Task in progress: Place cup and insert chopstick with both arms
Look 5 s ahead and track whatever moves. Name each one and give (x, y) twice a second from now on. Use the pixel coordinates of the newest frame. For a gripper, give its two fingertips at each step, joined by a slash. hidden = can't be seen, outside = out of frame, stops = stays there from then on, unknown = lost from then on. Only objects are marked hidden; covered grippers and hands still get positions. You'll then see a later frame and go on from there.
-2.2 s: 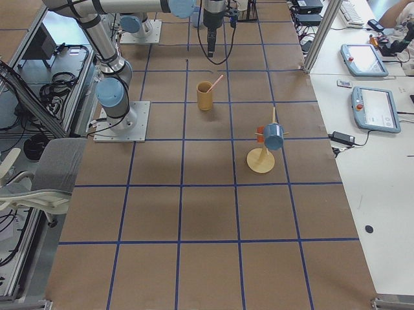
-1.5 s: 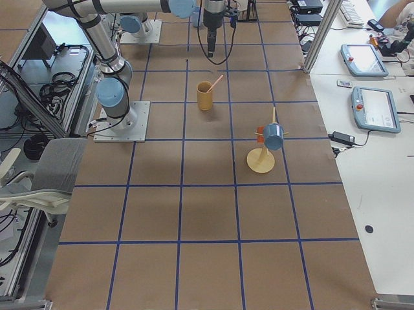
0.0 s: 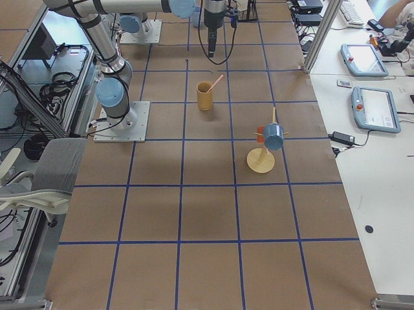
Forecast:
pink chopstick: (211, 88) (211, 88) (211, 88) (211, 88) (211, 88) (211, 88) (211, 88) (212, 87) (214, 83) (216, 80) (218, 74)
left gripper: (212, 57)/(212, 55) (215, 66)/(215, 63) (219, 76)/(219, 73) (220, 82)/(220, 79) (218, 83)/(218, 80) (216, 84)/(216, 81) (215, 84)/(215, 82) (216, 81)/(216, 80) (219, 77)/(219, 75) (222, 72)/(222, 71) (224, 66)/(224, 65)

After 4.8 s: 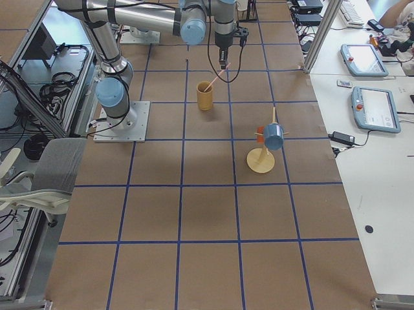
light blue cup: hidden hidden hidden (236, 45) (244, 56) (243, 60) (242, 63) (243, 63) stops
pink chopstick: (217, 77) (219, 72) (221, 68) (222, 65) (222, 65) (223, 65) (223, 65) (227, 62) (231, 59) (235, 56) (241, 50)
left gripper: (223, 69)/(223, 68) (225, 63)/(225, 62) (227, 59)/(227, 58) (228, 56)/(228, 54) (229, 56)/(229, 55) (229, 56)/(229, 55) (229, 56)/(229, 55) (232, 53)/(232, 52) (236, 50)/(236, 49) (239, 47)/(239, 45) (244, 38)/(244, 37)
right gripper: outside outside outside (236, 40)/(239, 40) (244, 52)/(246, 52) (244, 56)/(246, 56) (243, 59)/(245, 59) outside outside outside outside

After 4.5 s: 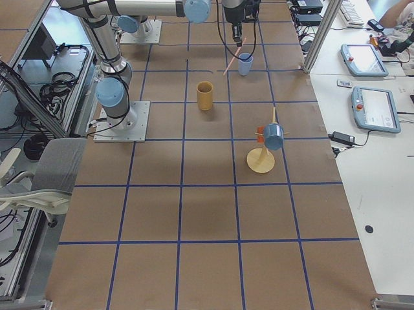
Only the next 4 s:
pink chopstick: (235, 56) (241, 50) (247, 43) (249, 45) (248, 53) (246, 61) stops
left gripper: (239, 46)/(239, 45) (245, 38)/(245, 36) (250, 29)/(250, 27) (252, 27)/(252, 25) (253, 31)/(252, 29) (253, 35)/(252, 32) (243, 43)/(243, 40) (232, 52)/(231, 50) (224, 58)/(224, 56)

